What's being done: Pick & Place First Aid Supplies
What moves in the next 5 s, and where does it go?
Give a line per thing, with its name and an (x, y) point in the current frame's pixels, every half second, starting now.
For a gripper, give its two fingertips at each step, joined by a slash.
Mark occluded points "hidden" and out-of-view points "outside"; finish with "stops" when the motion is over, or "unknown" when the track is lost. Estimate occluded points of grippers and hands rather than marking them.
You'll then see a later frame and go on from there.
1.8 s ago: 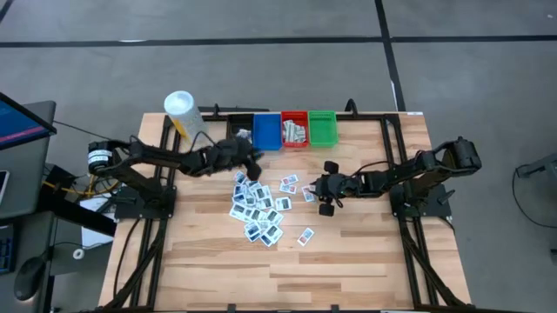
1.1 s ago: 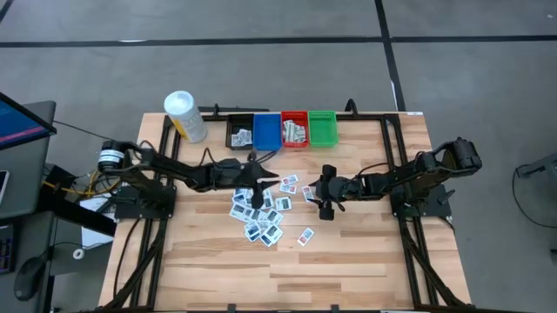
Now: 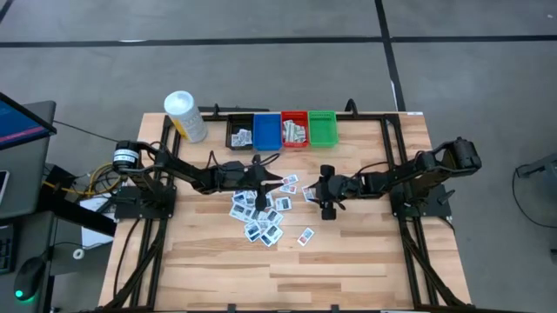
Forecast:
robot's right gripper: (309, 199)/(309, 189) (306, 203)/(305, 194) (306, 203)/(306, 200) (308, 198)/(308, 198) (311, 200)/(311, 200) (310, 202)/(310, 196) (308, 204)/(309, 196) (309, 200)/(309, 200) (308, 196)/(308, 196) (315, 194)/(315, 192) (314, 198)/(315, 190)

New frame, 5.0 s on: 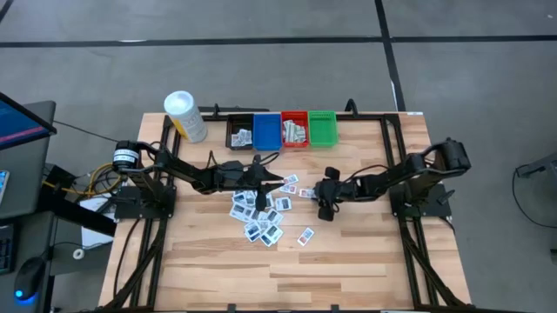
small white packet with red print: (308, 193) (308, 193) (307, 184) (298, 183) (293, 181) (293, 179) (293, 178) (292, 178) (292, 176) (280, 162) (254, 135)
robot's left gripper: (284, 179)/(284, 184) (284, 179)/(284, 184) (285, 177)/(285, 181) (289, 177)/(289, 180) (289, 177)/(289, 181) (289, 178)/(289, 182) (289, 175)/(289, 179) (289, 176)/(289, 177) (288, 176)/(288, 176) (285, 170)/(285, 170) (244, 127)/(244, 127)
robot's right gripper: (314, 198)/(315, 190) (315, 195)/(315, 194) (313, 186)/(313, 186) (304, 183)/(304, 183) (298, 182)/(298, 182) (298, 180)/(298, 180) (297, 180)/(297, 180) (298, 180)/(298, 180) (301, 182)/(301, 182) (311, 184)/(313, 177) (321, 190)/(323, 184)

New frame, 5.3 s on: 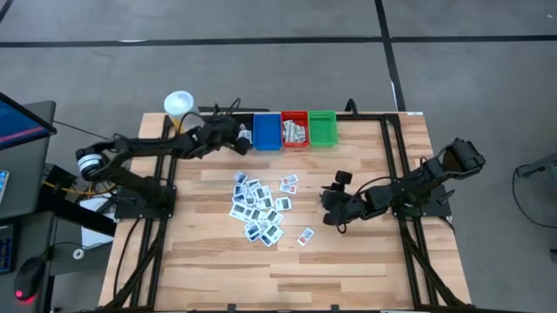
small white packet with red print: (305, 237) (305, 237) (305, 237) (305, 237) (304, 232) (302, 227) (302, 220) (304, 204) (304, 189) (301, 178) (299, 174)
robot's left gripper: (240, 129)/(240, 129) (238, 128)/(240, 130) (249, 138)/(254, 143) (269, 167)/(272, 174) (272, 173)/(274, 181) (272, 174)/(274, 181) (273, 173)/(275, 181) (276, 176)/(278, 184) (279, 176)/(281, 181) (288, 175)/(289, 178) (290, 174)/(291, 177)
robot's right gripper: (320, 193)/(322, 187) (318, 196)/(320, 189) (316, 206)/(317, 198) (311, 223)/(309, 217) (308, 235)/(306, 229) (310, 228)/(308, 223) (307, 218)/(307, 218) (310, 203)/(310, 203) (307, 184)/(307, 184) (306, 178)/(306, 178) (304, 173)/(304, 173)

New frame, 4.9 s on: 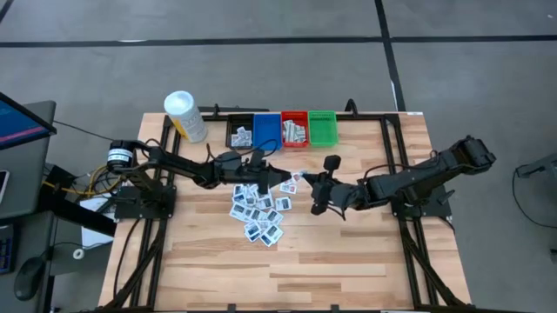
small white packet with red print: (299, 175) (298, 172) (296, 171) (295, 168) (294, 168) (291, 158) hidden hidden hidden (235, 137) (235, 137)
robot's left gripper: (290, 174)/(291, 177) (290, 173)/(291, 176) (290, 170)/(291, 173) (291, 168)/(291, 170) (291, 169)/(291, 169) (288, 159)/(288, 159) (255, 125)/(255, 125) (231, 122)/(231, 122) (237, 129)/(240, 132) (258, 160)/(260, 165) (261, 167)/(263, 173)
robot's right gripper: (304, 174)/(304, 174) (301, 170)/(301, 170) (301, 171)/(301, 171) (298, 169)/(298, 169) (298, 170)/(298, 170) (300, 172)/(301, 167) (306, 178)/(307, 172) (301, 185)/(301, 179) (295, 190)/(295, 184) (292, 190)/(292, 184) (291, 195)/(291, 192)

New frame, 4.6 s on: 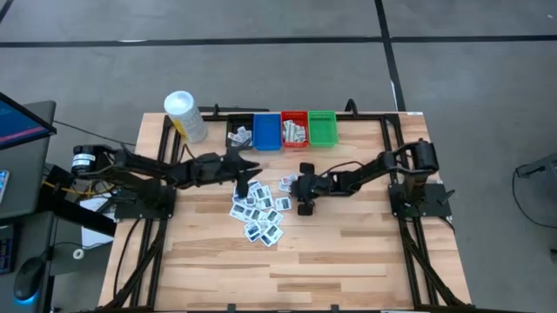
small white packet with red print: (287, 188) (290, 183) (292, 178) (295, 173) (296, 174) (295, 175) (294, 175) (290, 170) (259, 142) (238, 125) (241, 131)
robot's left gripper: (260, 164)/(262, 169) (261, 167)/(263, 173) (261, 168)/(263, 174) (275, 174)/(277, 179) (287, 173)/(290, 177) (287, 170)/(290, 175) (288, 172)/(289, 174) (289, 170)/(289, 170) (253, 133)/(253, 133) (237, 123)/(237, 123) (236, 123)/(239, 124)
robot's right gripper: (293, 191)/(293, 186) (291, 194)/(291, 192) (296, 190)/(296, 190) (299, 174)/(299, 174) (301, 174)/(301, 174) (299, 177)/(299, 177) (297, 179)/(297, 179) (297, 185)/(298, 181) (304, 187)/(305, 181) stops

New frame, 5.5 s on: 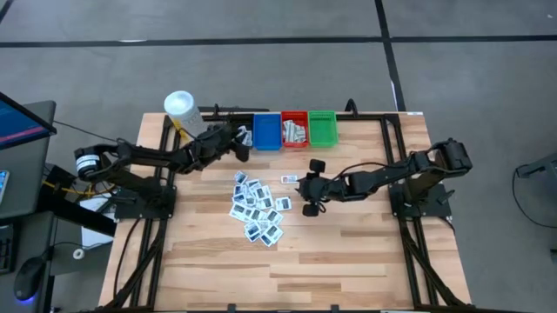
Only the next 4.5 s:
small white packet with red print: (290, 179) (290, 179) (290, 179) (290, 179) (290, 179) (291, 183) (288, 189) (282, 192) (279, 192) (277, 188)
robot's left gripper: (242, 130)/(247, 133) (256, 153)/(259, 157) (258, 158)/(261, 163) (258, 158)/(261, 163) (260, 161)/(262, 166) (261, 164)/(264, 169) (265, 173)/(265, 180) (268, 185)/(267, 192) stops
robot's right gripper: (296, 187)/(297, 181) (290, 185)/(291, 179) (292, 184)/(293, 178) (292, 184)/(293, 181) (292, 185)/(292, 185) (294, 185)/(294, 185) (290, 191)/(290, 191) (282, 195)/(282, 195) (280, 195)/(280, 195) (279, 190)/(279, 190)

